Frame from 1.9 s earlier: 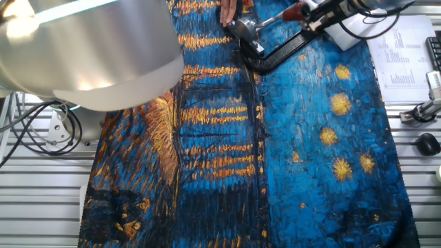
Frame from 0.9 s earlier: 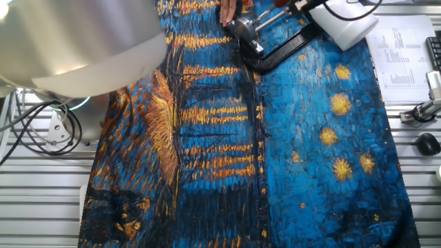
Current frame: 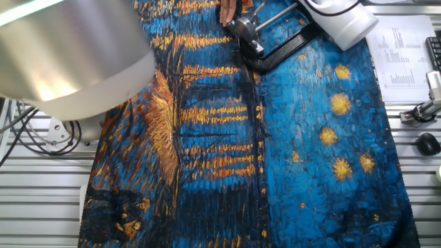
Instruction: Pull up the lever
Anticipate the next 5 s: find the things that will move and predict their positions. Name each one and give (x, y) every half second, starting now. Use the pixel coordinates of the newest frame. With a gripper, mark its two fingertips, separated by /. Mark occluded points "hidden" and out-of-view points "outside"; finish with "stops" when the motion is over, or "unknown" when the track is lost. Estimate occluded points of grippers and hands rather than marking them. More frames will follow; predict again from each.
metal lever with red handle: (260, 7) (258, 8) (258, 8) (258, 8) (257, 7) (253, 6) (251, 6) (248, 6) stops

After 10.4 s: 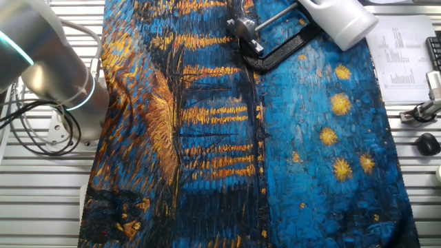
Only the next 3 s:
gripper: outside (278, 2)/(278, 2) (277, 27)/(277, 27) (276, 37)/(276, 37) (277, 42)/(277, 42) (278, 62)/(278, 62) (278, 68)/(278, 68)

